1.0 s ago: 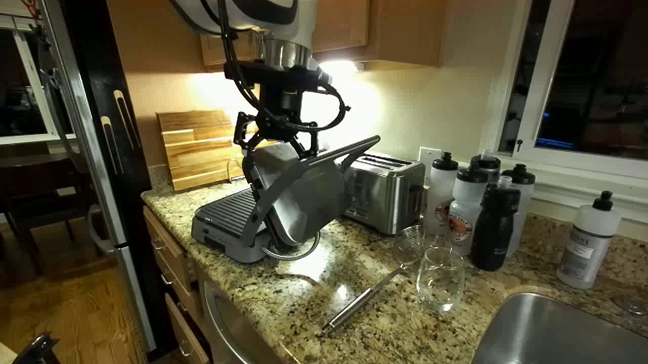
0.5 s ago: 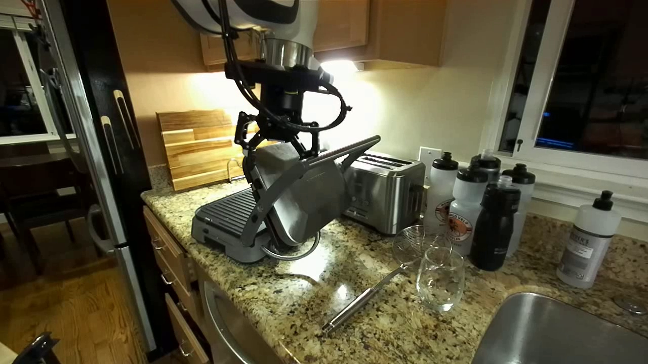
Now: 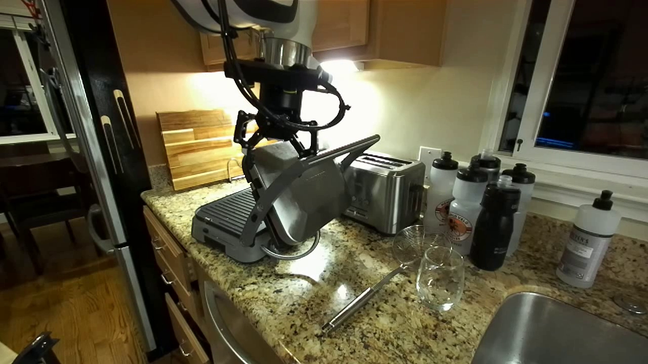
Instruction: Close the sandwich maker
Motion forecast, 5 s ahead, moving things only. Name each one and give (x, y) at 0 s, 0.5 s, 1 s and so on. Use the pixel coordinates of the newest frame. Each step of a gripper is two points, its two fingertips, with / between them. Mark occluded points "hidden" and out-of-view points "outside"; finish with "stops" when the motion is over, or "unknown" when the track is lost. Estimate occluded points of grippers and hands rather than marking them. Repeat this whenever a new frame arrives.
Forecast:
silver sandwich maker: (279, 203) (279, 203) (279, 203) (279, 203) (279, 203) (279, 203) (278, 201) (273, 199) (267, 197) (262, 198) (258, 203)
black robot gripper: (249, 165)/(299, 167) (262, 150)/(311, 151) (274, 136)/(324, 134) (286, 129)/(335, 127) (295, 153)/(341, 153) (303, 158)/(341, 162) (310, 153)/(335, 159) (295, 147)/(312, 152) (260, 140)/(272, 143) (236, 142)/(248, 143) (226, 154)/(241, 154)

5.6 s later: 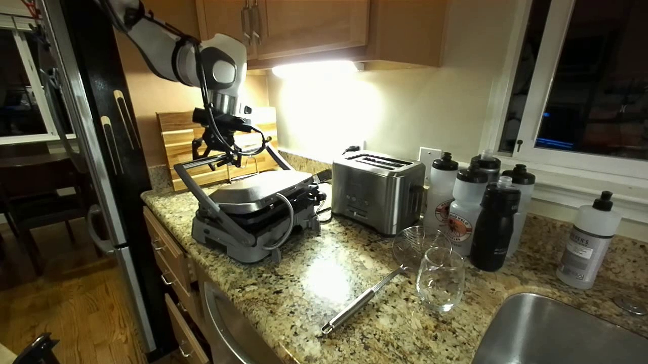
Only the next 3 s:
black robot gripper: (214, 169)/(232, 166) (214, 168)/(232, 165) (214, 165)/(234, 163) (209, 163)/(239, 164) (209, 155)/(242, 157) (216, 144)/(251, 148) (220, 129)/(258, 133)

